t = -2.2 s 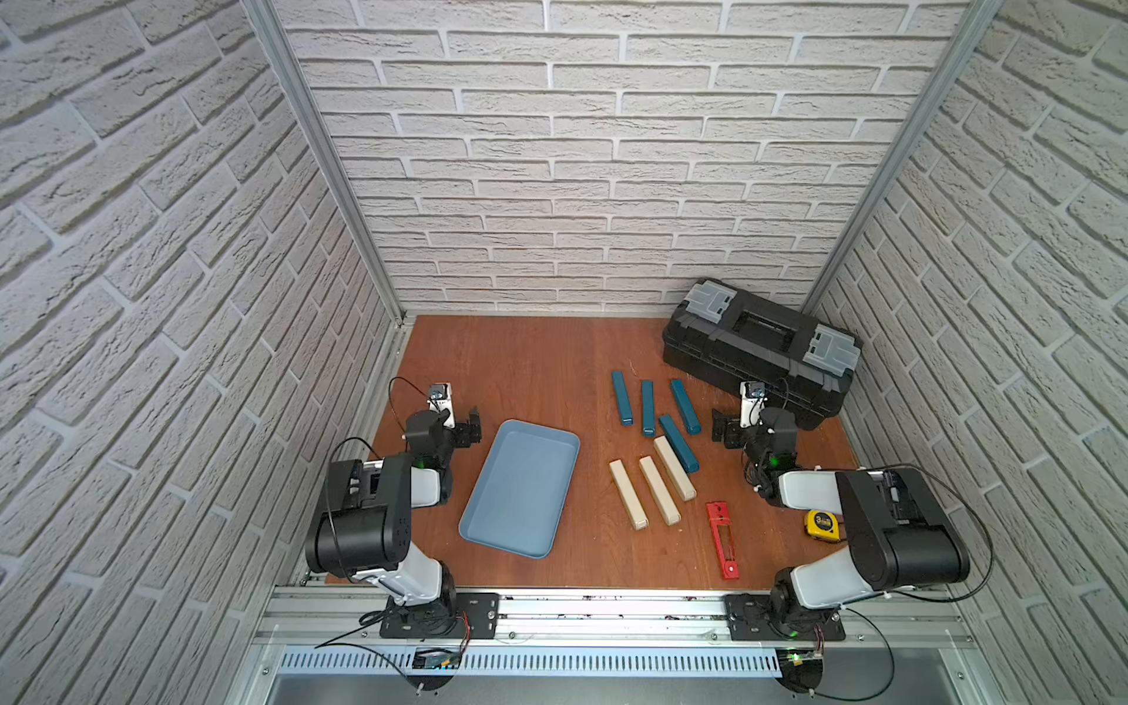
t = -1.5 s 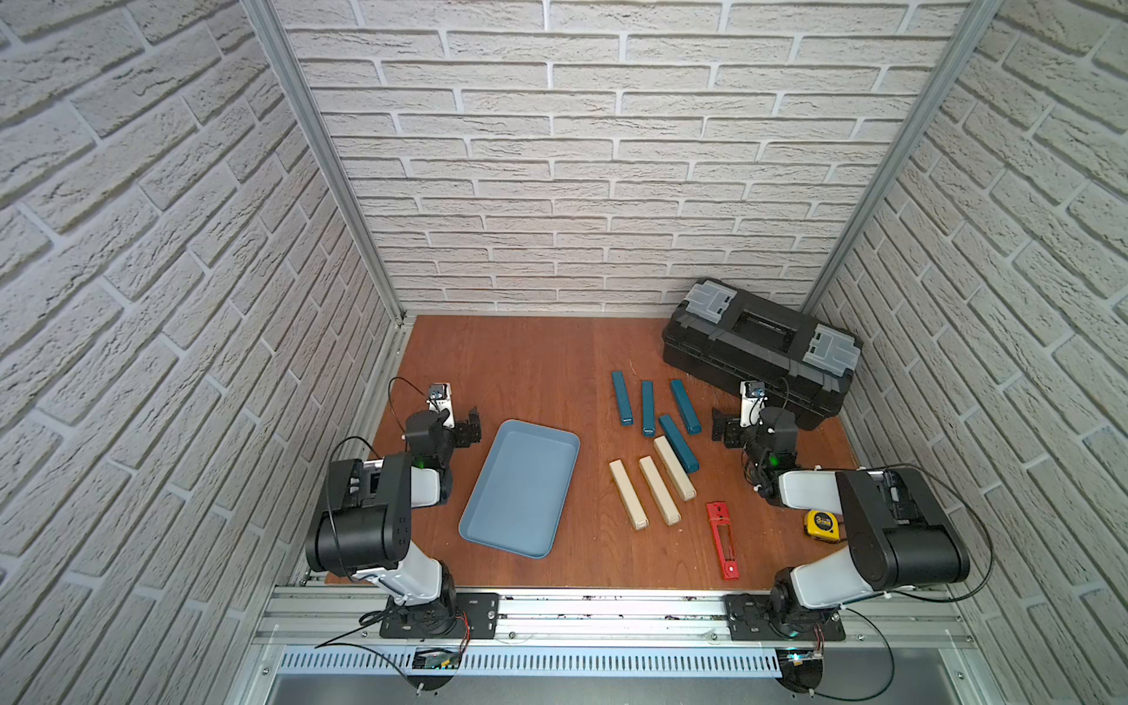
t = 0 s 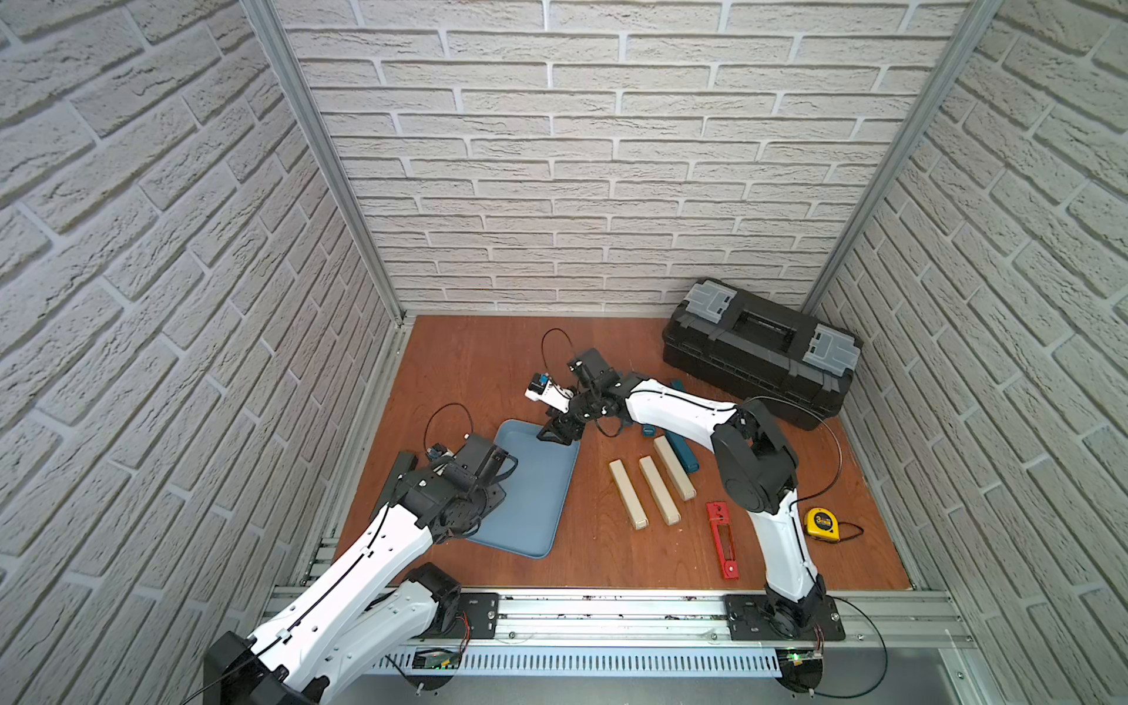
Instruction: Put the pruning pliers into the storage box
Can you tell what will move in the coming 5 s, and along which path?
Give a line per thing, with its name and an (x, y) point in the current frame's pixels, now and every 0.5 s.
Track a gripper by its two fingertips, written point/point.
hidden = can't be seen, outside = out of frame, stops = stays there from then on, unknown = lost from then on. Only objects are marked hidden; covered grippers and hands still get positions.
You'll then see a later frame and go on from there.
blue storage tray: (520, 488) (520, 488) (520, 485) (527, 445) (537, 409) (546, 400) (553, 401) stops
robot's left gripper: (475, 507)/(491, 492) (475, 512)/(492, 496) (478, 508)/(496, 492) (489, 477)/(509, 460) (480, 443)/(501, 426) (487, 430)/(508, 418) (491, 429)/(509, 417) (508, 431)/(526, 418) (503, 430)/(524, 415) (478, 454)/(508, 434) (469, 484)/(506, 459)
robot's right gripper: (540, 437)/(548, 416) (543, 432)/(547, 420) (548, 431)/(548, 430) (553, 400)/(553, 400) (582, 382)/(582, 381) (587, 382)/(587, 382) (592, 381)/(592, 381) (597, 379)/(599, 377) (595, 388)/(608, 377) (601, 378)/(616, 368) (617, 456)/(632, 447)

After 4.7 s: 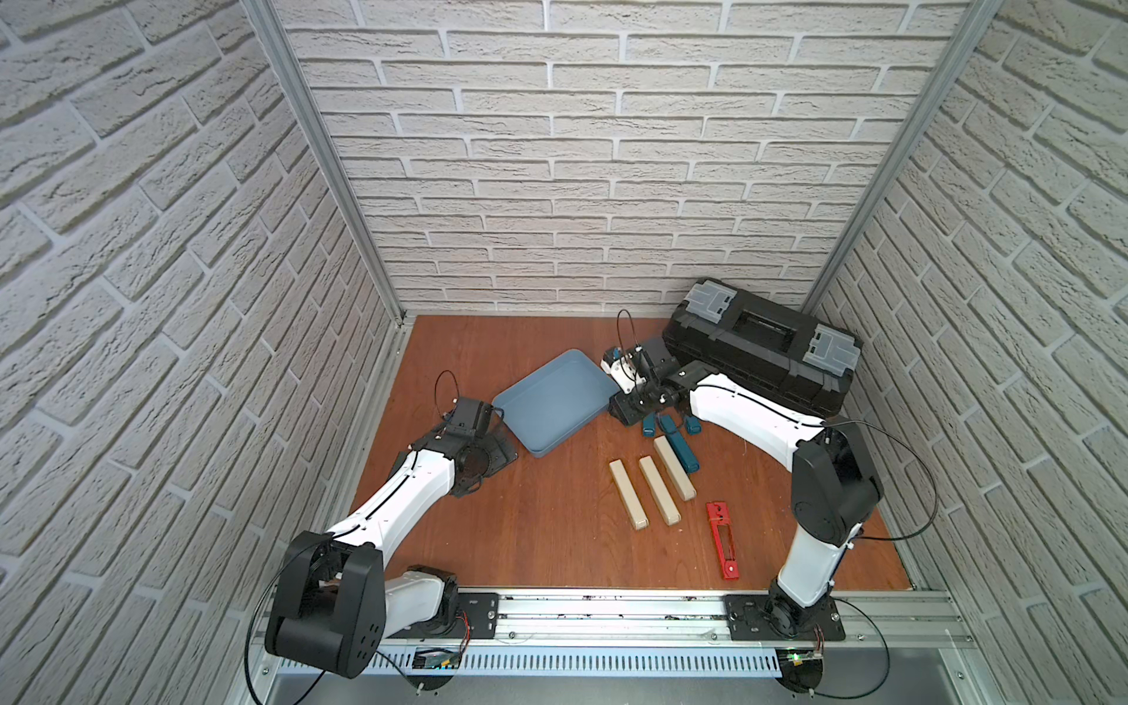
beige bar-shaped pliers: (628, 493) (628, 493) (628, 493) (628, 493) (628, 493) (622, 493) (617, 469) (602, 453) (587, 443) (567, 430) (547, 421)
robot's right gripper: (609, 412)/(623, 403) (627, 480)/(641, 471) (631, 515)/(647, 503) (627, 517)/(647, 503) (627, 518)/(642, 508) (630, 515)/(638, 509) (624, 489)/(632, 482) (608, 475)/(616, 468) (594, 464)/(601, 457) (574, 448)/(581, 441) (553, 438)/(560, 431)

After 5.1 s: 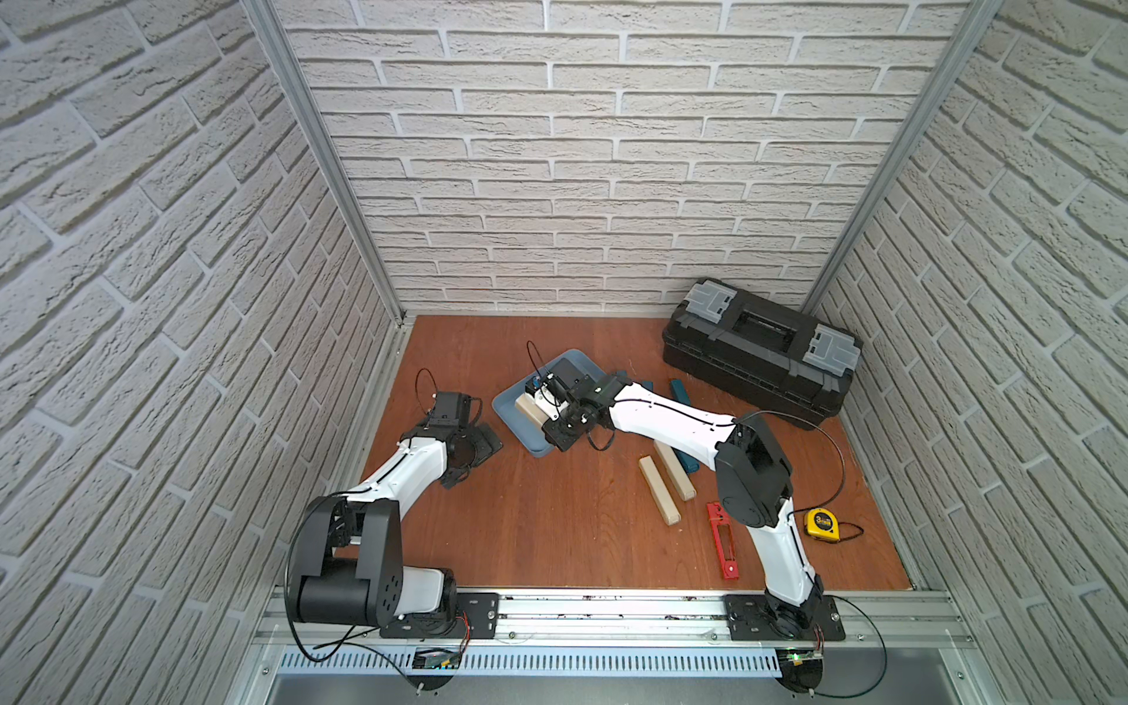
beige bar-shaped pliers: (543, 419) (529, 411) (530, 414) (527, 416) (526, 419) (525, 422) (519, 429) stops
robot's left gripper: (458, 472)/(493, 445) (459, 465)/(493, 438) (462, 462)/(496, 436) (464, 459)/(497, 433) (466, 457)/(499, 431) stops
robot's right gripper: (550, 437)/(557, 430) (535, 427)/(542, 421) (533, 432)/(541, 427) (530, 434)/(538, 428) (530, 438)/(537, 433) (530, 440)/(537, 435) (526, 443)/(538, 434) (522, 446)/(532, 437) (522, 440)/(532, 432) (559, 412)/(571, 404) (617, 458)/(630, 448)

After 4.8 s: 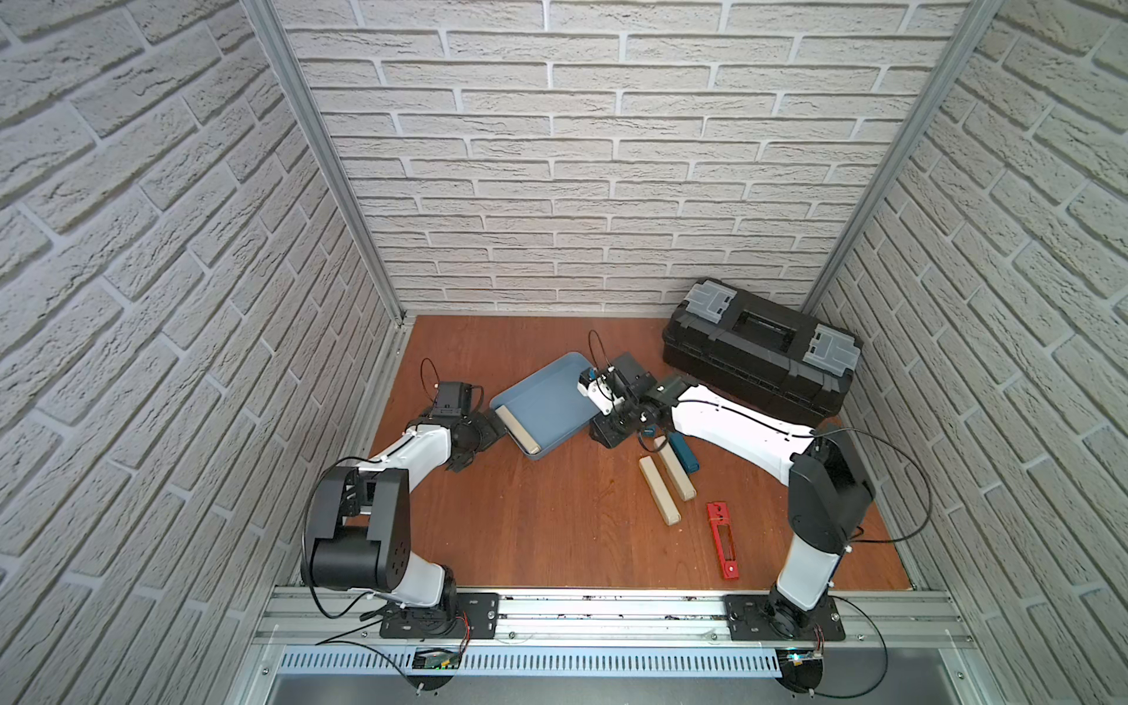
beige bar-shaped pliers: (659, 490) (659, 490) (659, 490) (659, 490) (659, 490) (658, 490) (656, 488) (647, 472) (627, 451) (597, 432) (574, 414)
robot's right gripper: (592, 436)/(604, 427) (635, 470)/(649, 461) (653, 489)/(668, 481) (656, 497)/(673, 490) (656, 501)/(672, 495) (657, 503)/(669, 499) (654, 500)/(664, 496) (650, 486)/(660, 482) (630, 466)/(640, 462) (598, 441)/(607, 437) (575, 425)/(583, 421)

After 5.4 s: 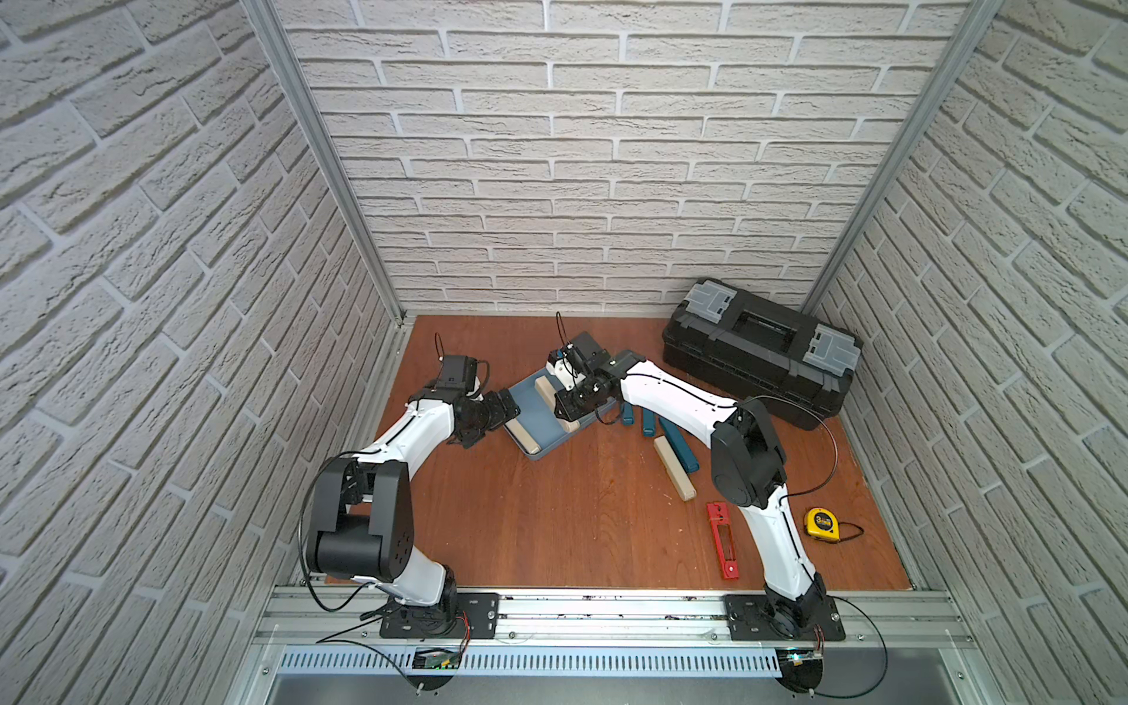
beige bar-shaped pliers: (557, 404) (553, 407) (542, 409) (532, 413) (530, 418) stops
robot's right gripper: (558, 414)/(566, 410) (554, 417)/(562, 412) (542, 420)/(550, 416) (535, 422)/(543, 418) (533, 425)/(541, 421) stops

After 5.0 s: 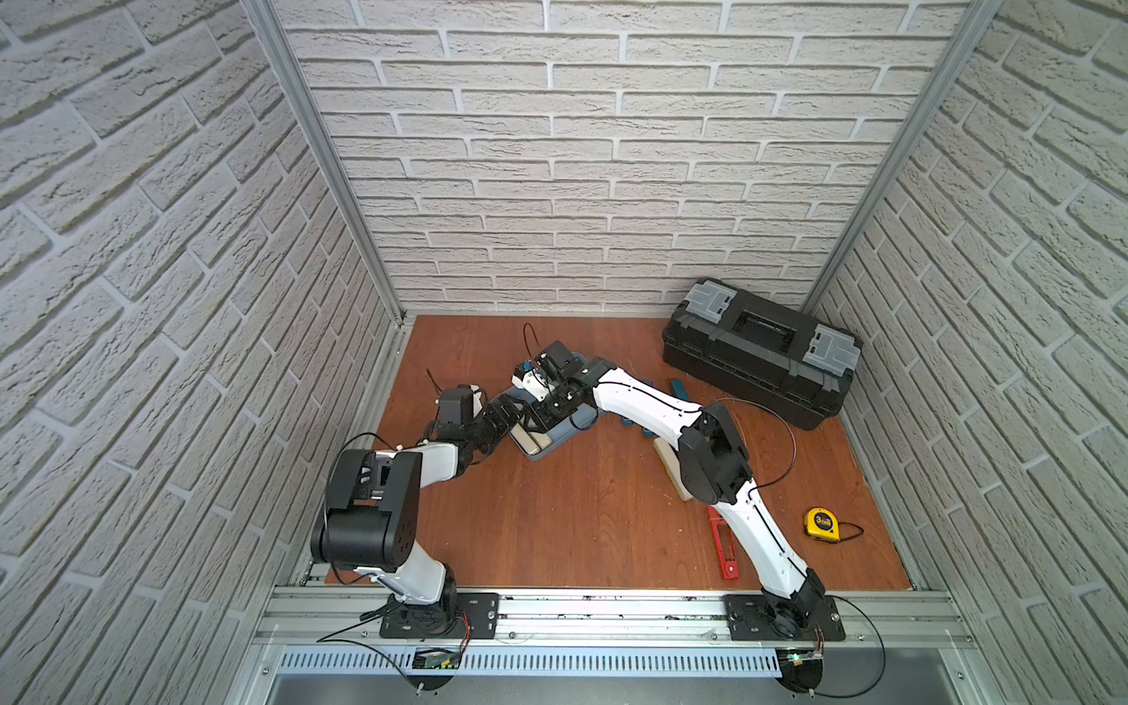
beige bar-shaped pliers: (675, 469) (675, 469) (675, 469) (675, 469) (675, 469) (675, 469) (675, 469) (668, 460) (650, 425) (620, 418) (603, 410)
robot's left gripper: (506, 430)/(528, 404) (499, 426)/(523, 402) (493, 431)/(519, 407) (524, 459)/(551, 441) (546, 473)/(575, 460) (546, 470)/(575, 458) (545, 469)/(575, 457) (545, 468)/(575, 456) (546, 462)/(577, 450) (533, 455)/(564, 441) (518, 452)/(548, 435)
robot's right gripper: (525, 429)/(535, 422) (540, 440)/(550, 433) (574, 432)/(585, 425) (628, 454)/(641, 447) (664, 471)/(679, 464) (677, 484)/(692, 478) (676, 488)/(690, 483) (675, 488)/(684, 485) (656, 447)/(665, 444) (623, 443)/(631, 439) (607, 427)/(615, 424)

